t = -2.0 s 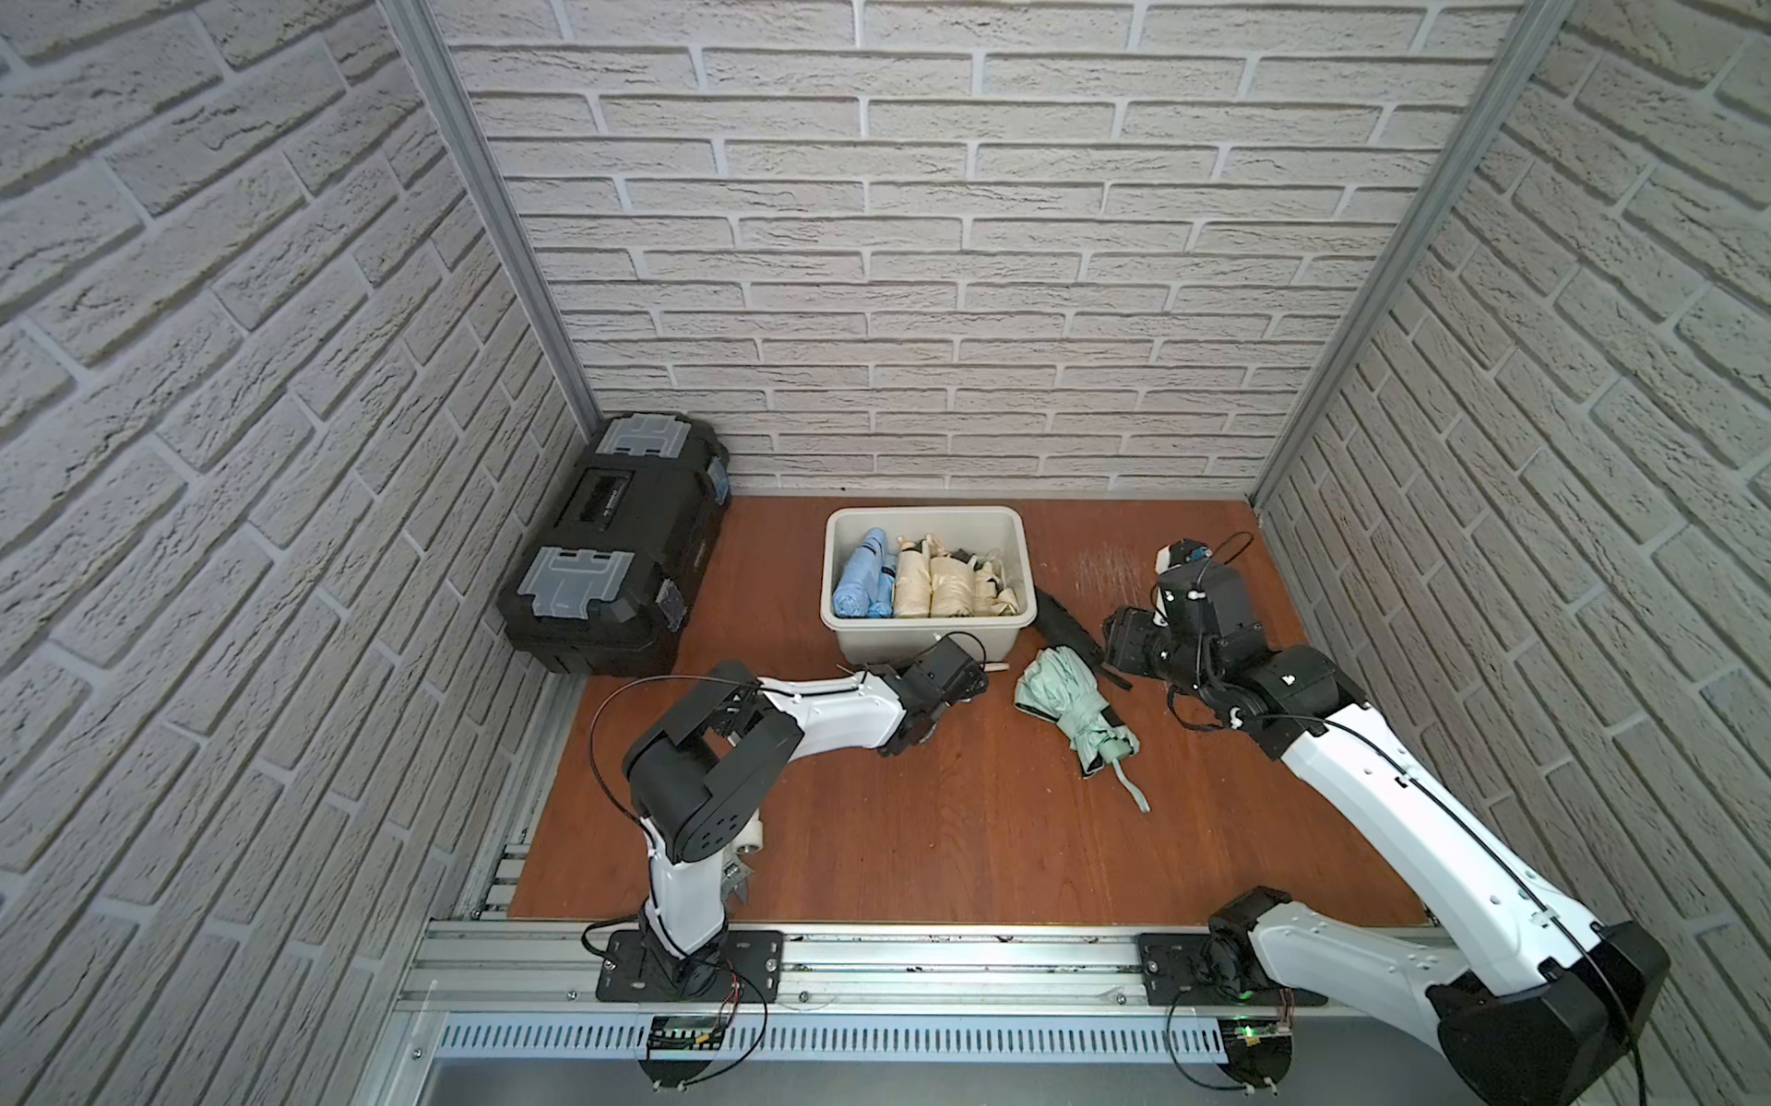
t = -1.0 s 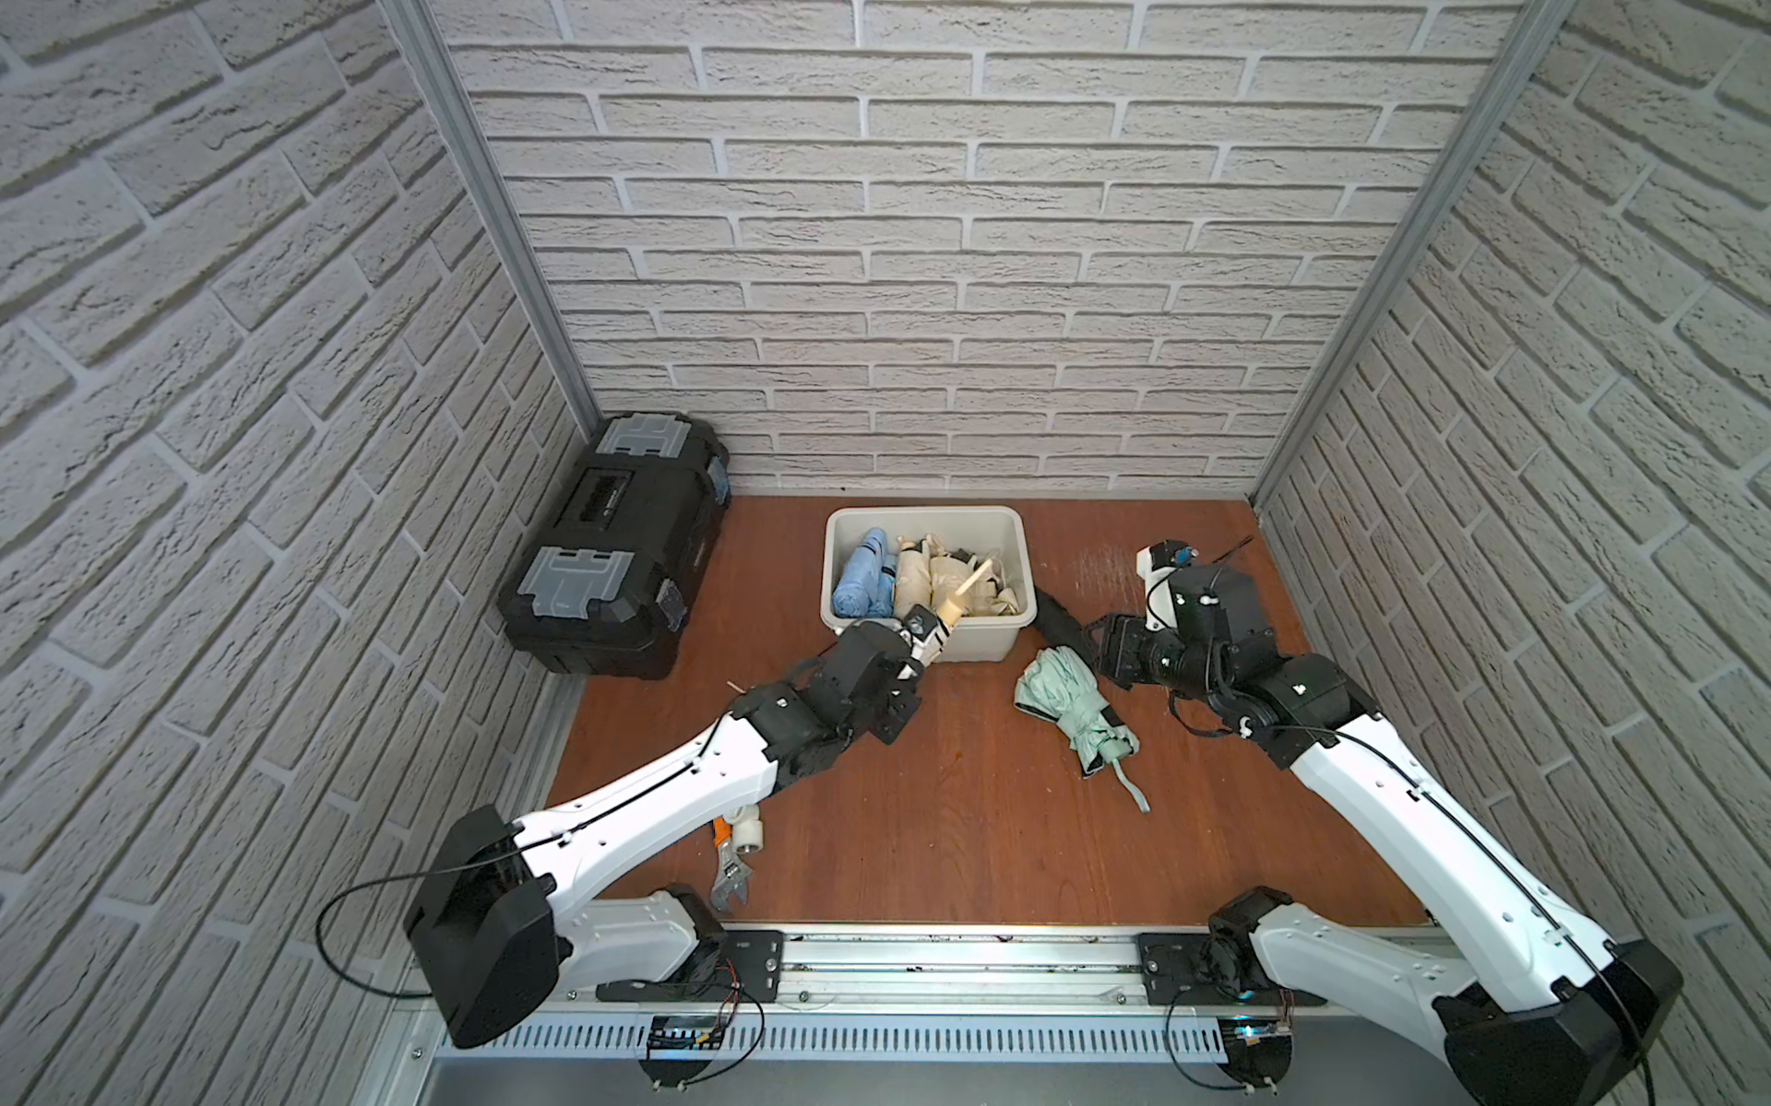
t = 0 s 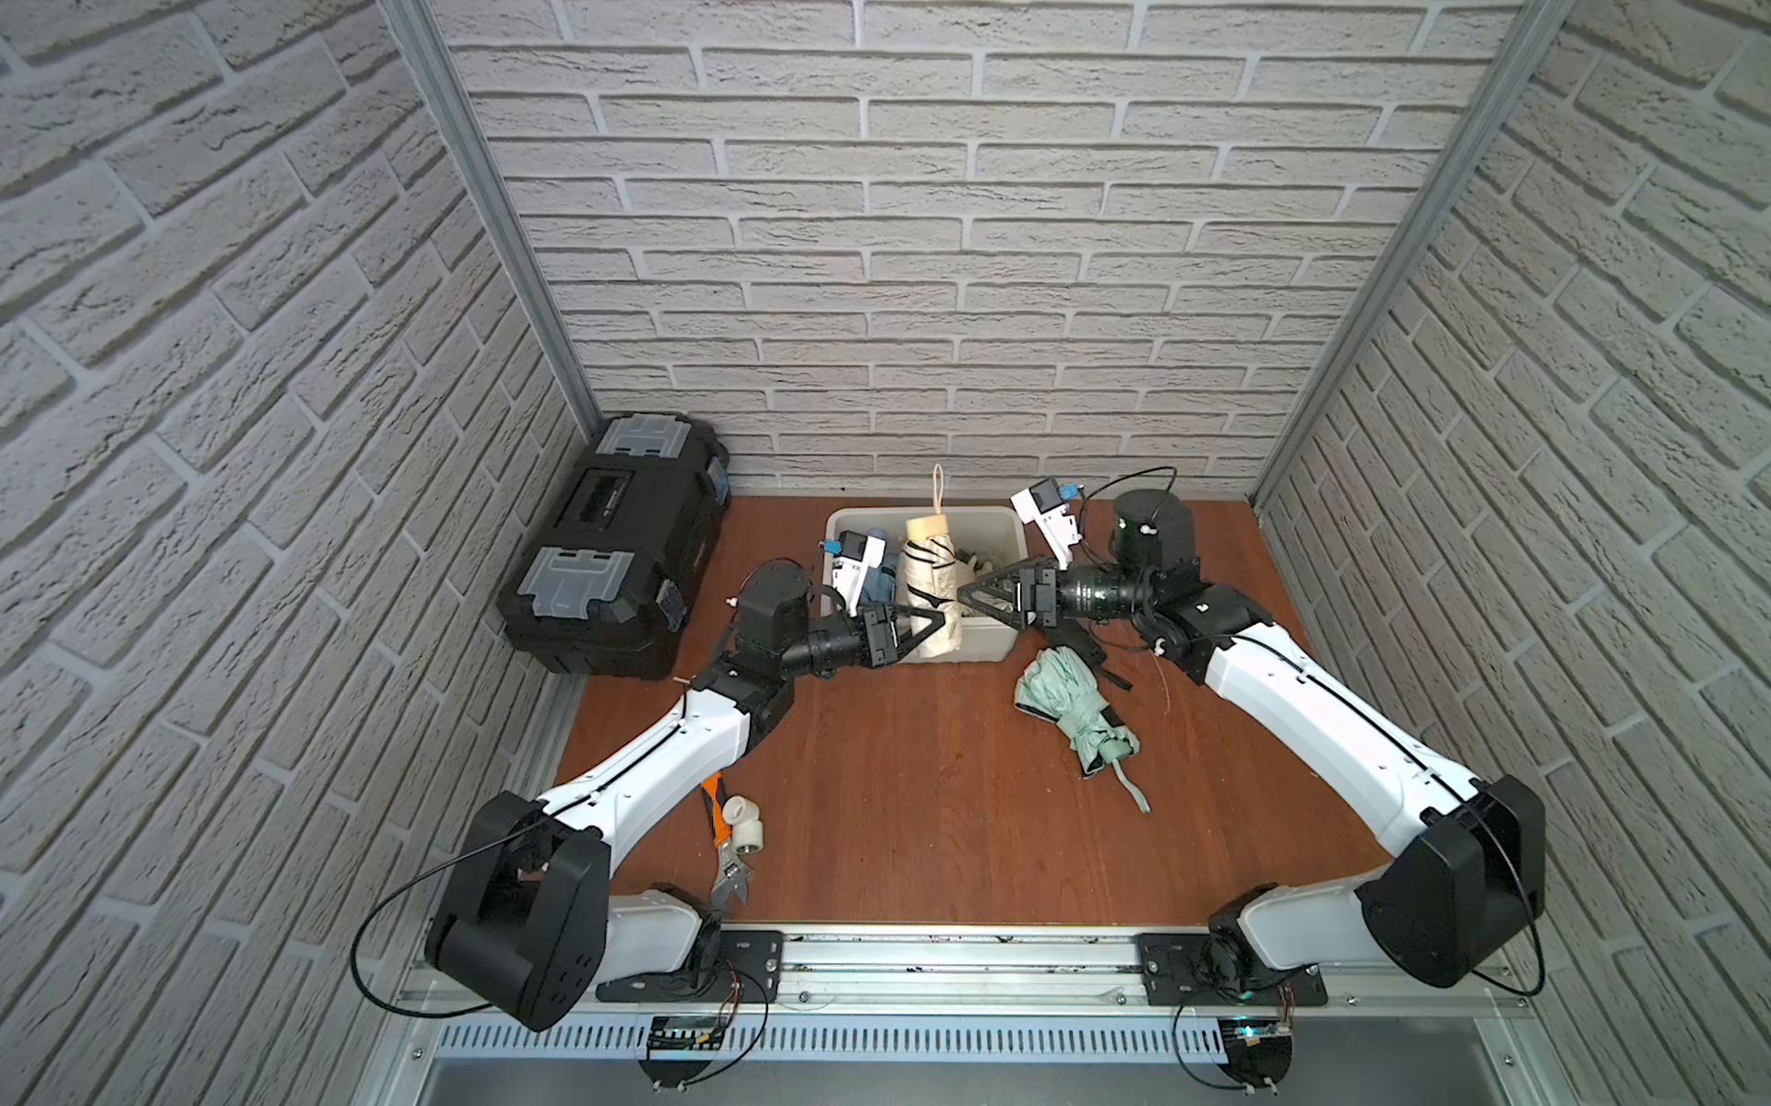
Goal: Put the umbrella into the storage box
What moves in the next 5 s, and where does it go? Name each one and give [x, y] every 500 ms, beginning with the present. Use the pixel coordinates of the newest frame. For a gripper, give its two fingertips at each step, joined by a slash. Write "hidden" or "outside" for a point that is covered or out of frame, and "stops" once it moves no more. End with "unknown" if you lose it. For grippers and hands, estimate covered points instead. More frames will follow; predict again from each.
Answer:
robot's left gripper: [933, 620]/[943, 621] [953, 617]/[960, 618] [964, 612]/[970, 614] [952, 603]/[972, 611] [865, 576]/[921, 575] [811, 590]/[871, 565] [795, 603]/[855, 573] [793, 612]/[853, 583] [784, 614]/[842, 584] [784, 632]/[840, 603] [779, 632]/[835, 603]
robot's right gripper: [958, 595]/[976, 585] [957, 577]/[978, 569] [948, 565]/[962, 565] [942, 558]/[950, 561] [926, 536]/[939, 541] [901, 551]/[918, 558] [887, 558]/[913, 569] [936, 552]/[982, 555] [1059, 684]/[1120, 673] [1064, 723]/[1123, 710] [1063, 724]/[1116, 716]

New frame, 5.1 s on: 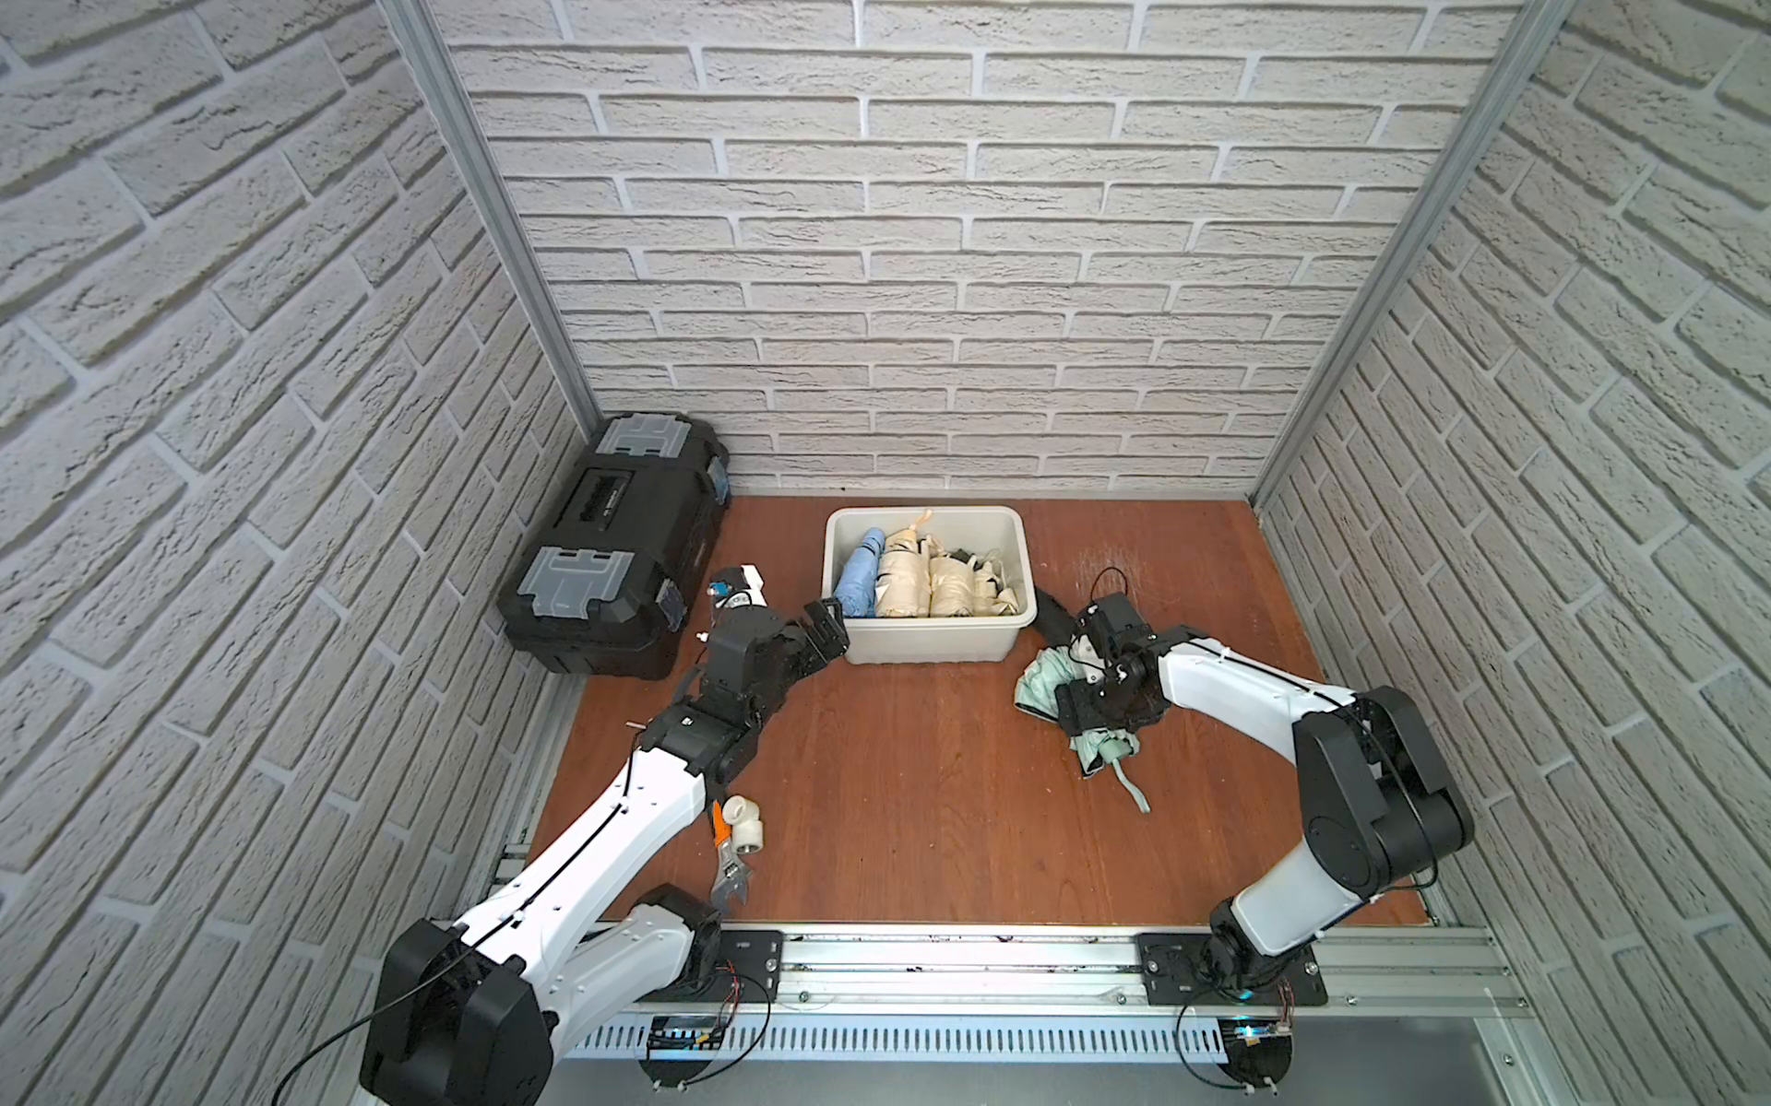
mint green umbrella: [1074, 711] [1071, 711] [1072, 708] [1053, 658] [988, 669] [961, 660] [957, 655] [957, 645] [950, 567] [955, 542] [961, 521]
robot's left gripper: [779, 632]/[835, 603] [777, 633]/[833, 604] [786, 629]/[839, 595] [842, 594]/[891, 560] [909, 606]/[948, 565] [936, 636]/[967, 597] [943, 649]/[961, 627] [946, 638]/[958, 621] [938, 569]/[949, 556] [947, 522]/[956, 510] [959, 518]/[966, 506]
robot's right gripper: [1063, 724]/[1115, 717] [1065, 725]/[1097, 721] [1078, 738]/[1109, 736] [1061, 679]/[1086, 659] [1008, 680]/[1014, 642] [991, 662]/[991, 622] [980, 651]/[979, 611] [974, 652]/[980, 586] [985, 627]/[1033, 590] [956, 542]/[983, 577] [969, 475]/[975, 516]

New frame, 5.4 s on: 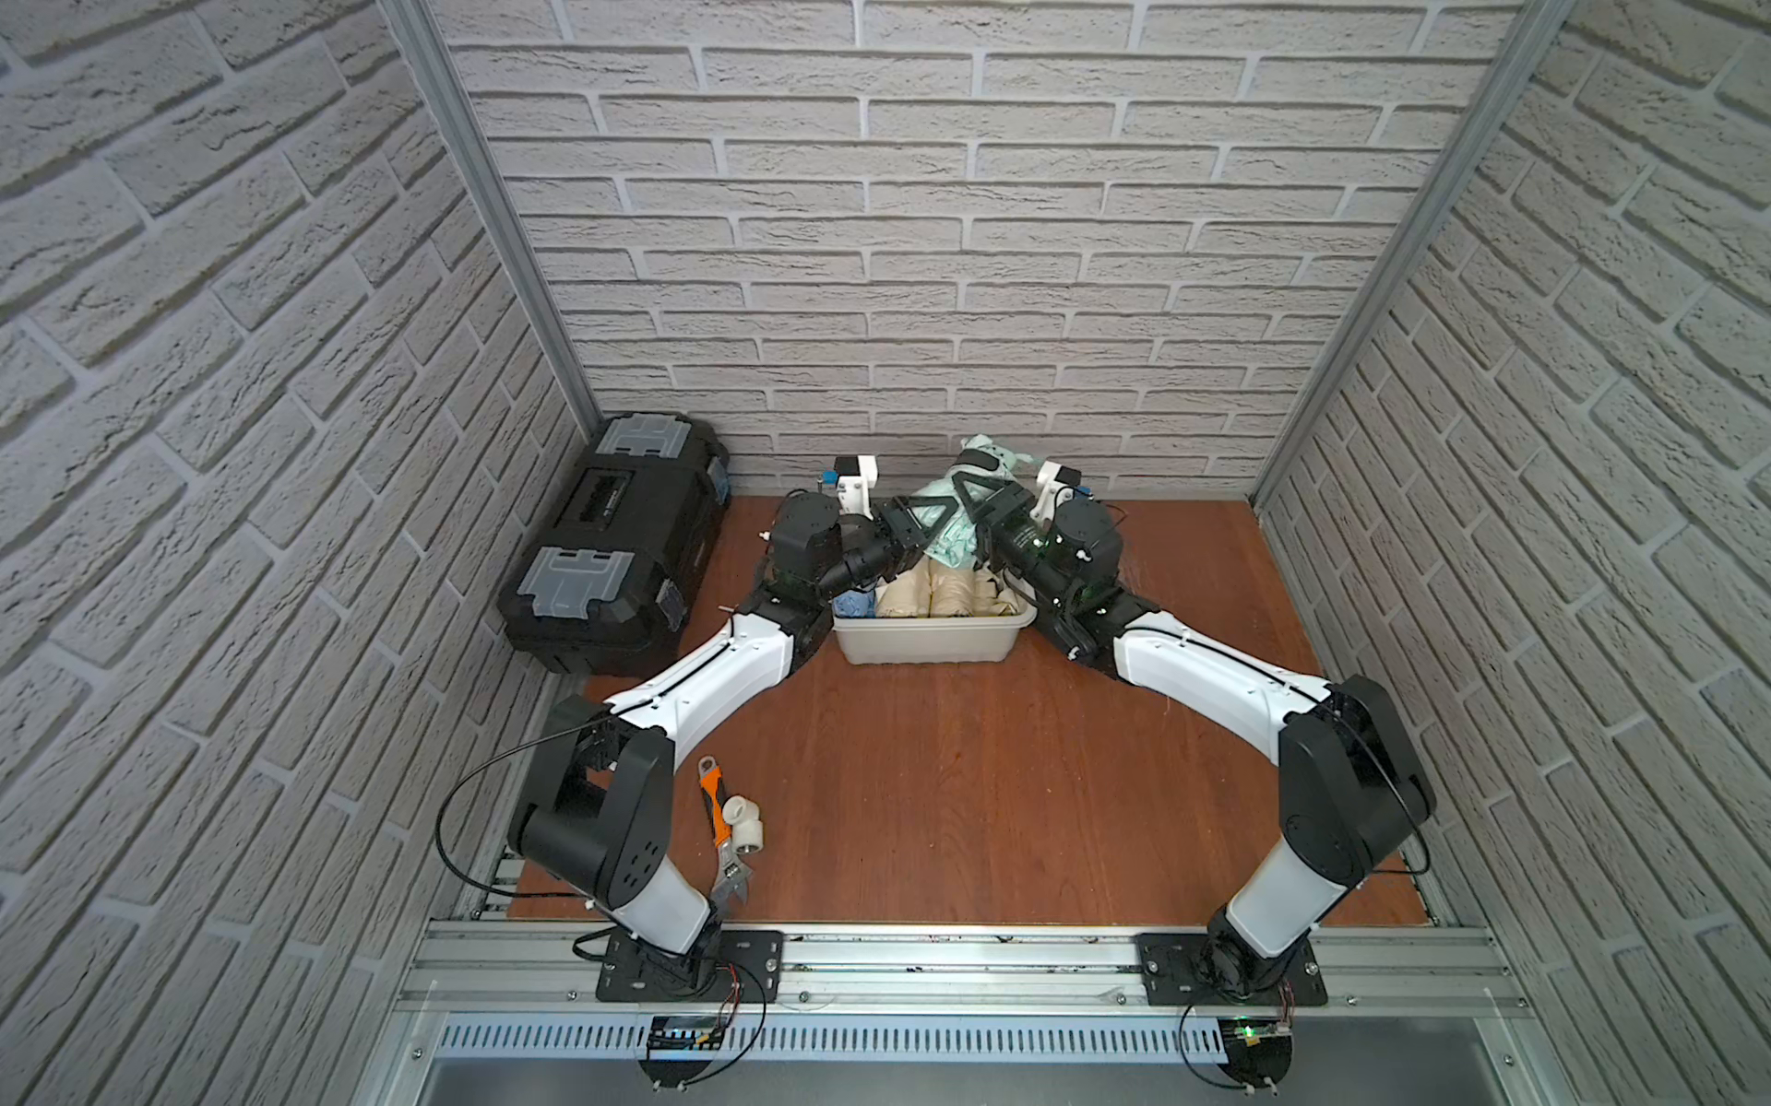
mint green umbrella: [966, 503] [974, 523] [983, 544] [989, 560] stops
robot's left gripper: [951, 519]/[960, 505] [916, 558]/[944, 518] [855, 569]/[885, 523] [842, 584]/[874, 536] [834, 593]/[869, 545] [813, 592]/[850, 545] [795, 588]/[832, 540] [787, 594]/[823, 545] [782, 596]/[818, 547] stops
robot's right gripper: [958, 474]/[961, 497] [951, 510]/[964, 525] [975, 552]/[996, 556] [968, 557]/[990, 557] [959, 559]/[1010, 555] [1050, 558]/[1104, 542] [1077, 634]/[1121, 608] [1065, 646]/[1101, 621] [1057, 647]/[1086, 626] [1062, 650]/[1084, 634] [1083, 663]/[1099, 650]

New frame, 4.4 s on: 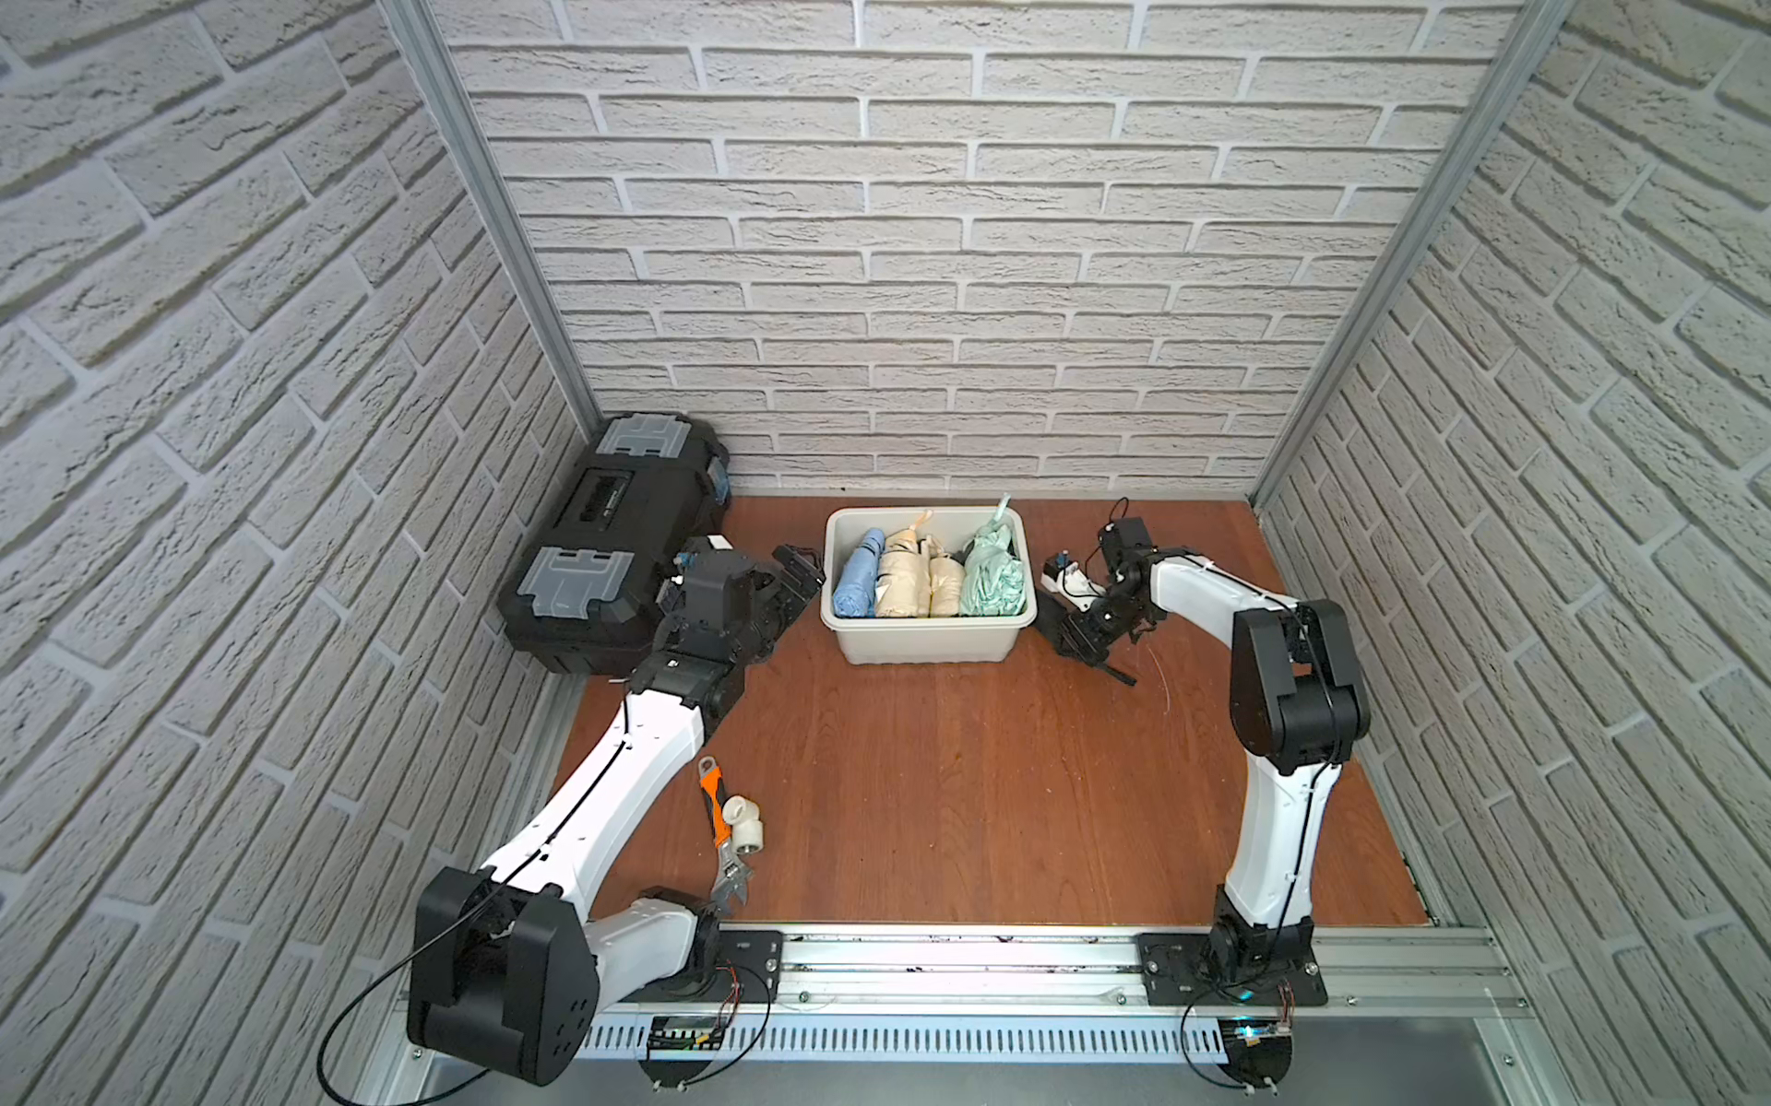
black folded umbrella: [1076, 633] [1098, 627] [1108, 620] [1075, 611] [1030, 615] [979, 627] [963, 611] [952, 589] [916, 520] [924, 481] [930, 478]
robot's left gripper: [778, 603]/[815, 553] [773, 603]/[810, 554] [777, 601]/[817, 552] [838, 565]/[886, 525] [888, 586]/[939, 551] [918, 619]/[961, 585] [932, 621]/[952, 597] [933, 585]/[945, 567] [916, 523]/[931, 508] [925, 487]/[938, 474] [928, 482]/[941, 471]
robot's right gripper: [1060, 651]/[1084, 633] [1075, 659]/[1091, 646] [1114, 629]/[1134, 617] [1088, 619]/[1104, 598] [1029, 637]/[1035, 607] [977, 638]/[976, 606] [961, 624]/[960, 593] [955, 616]/[964, 549] [979, 542]/[1030, 523] [955, 476]/[966, 520] [954, 446]/[952, 479]

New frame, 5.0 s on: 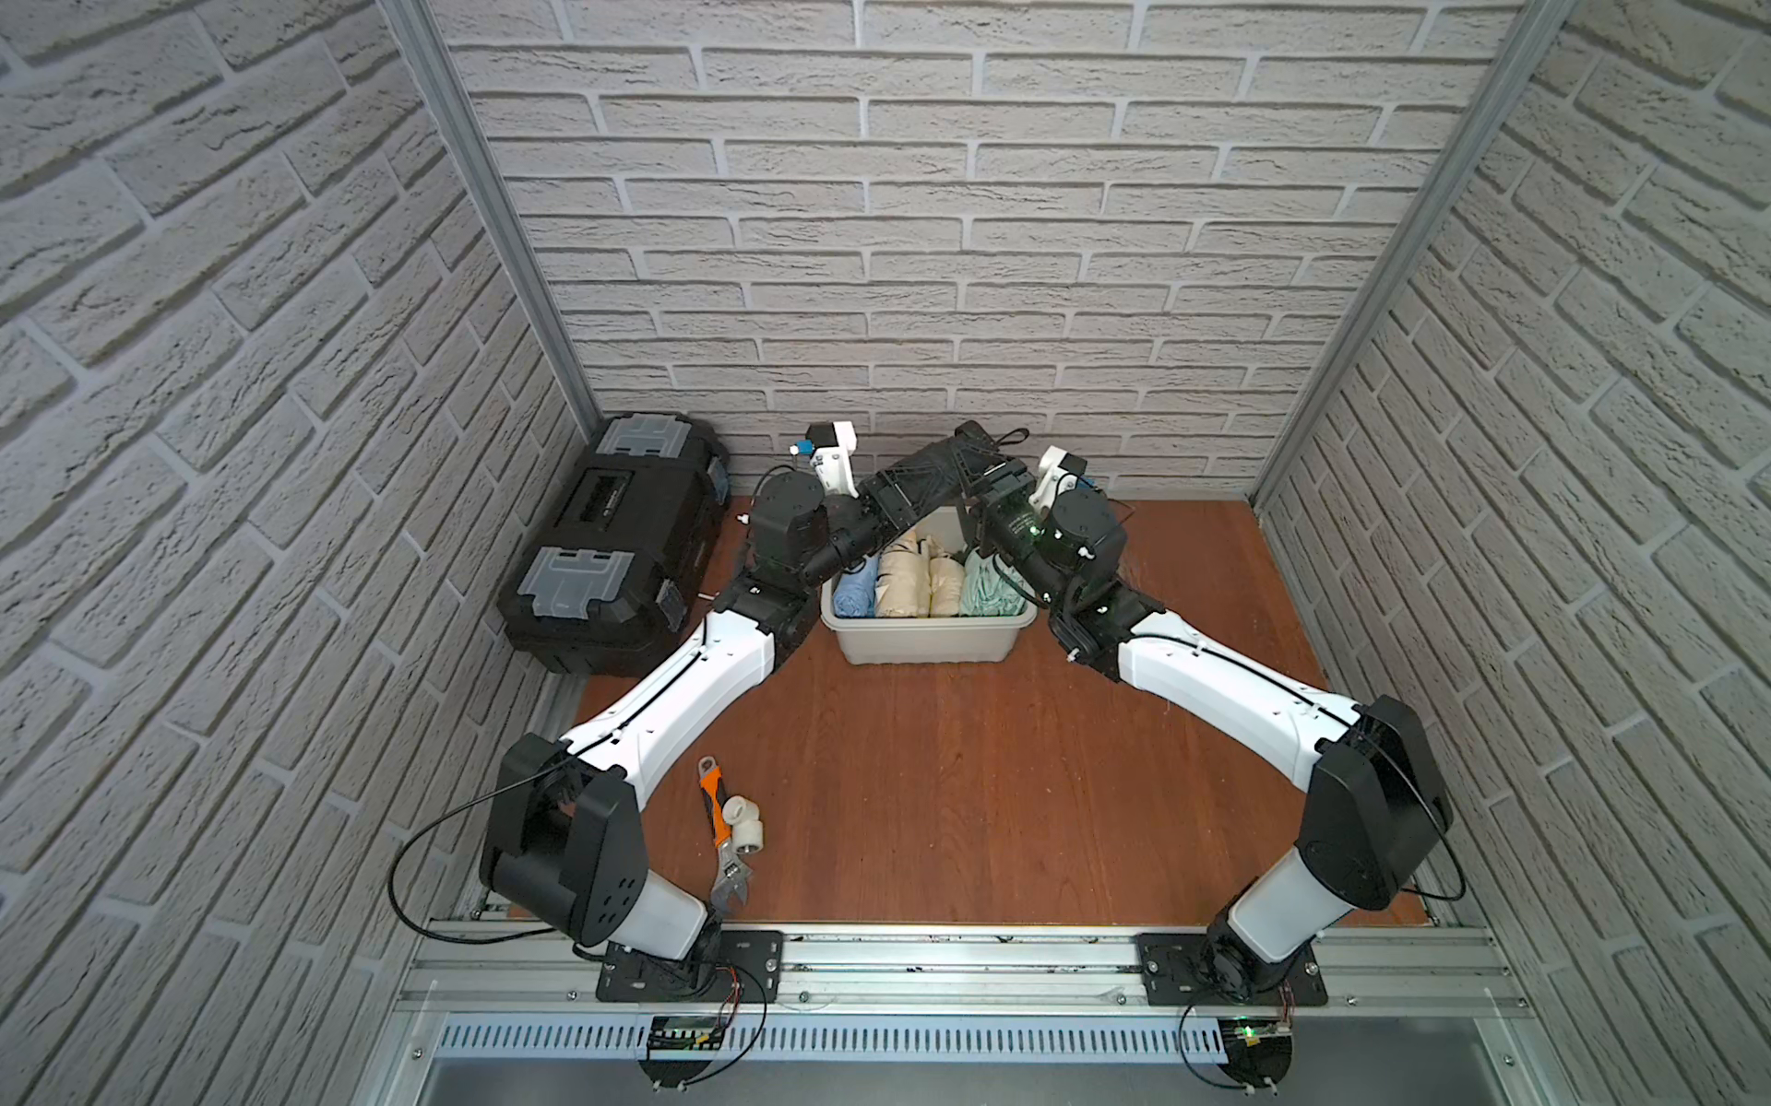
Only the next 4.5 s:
black folded umbrella: [930, 478] [926, 480] [950, 498] [959, 523] [949, 559] [938, 564] stops
robot's left gripper: [928, 483]/[941, 471] [923, 481]/[944, 460] [885, 526]/[920, 493] [782, 582]/[821, 535] [736, 623]/[780, 572] [725, 628]/[774, 580] [695, 626]/[756, 589] [665, 655]/[737, 638] [658, 643]/[728, 637] [681, 649]/[745, 646]
robot's right gripper: [954, 446]/[952, 479] [946, 447]/[944, 467] [948, 473]/[954, 489] [967, 487]/[984, 494] [941, 543]/[958, 546] [931, 551]/[947, 555] [947, 519]/[1001, 519] [1137, 593]/[1216, 600] [1147, 657]/[1217, 663] [1114, 655]/[1176, 650]

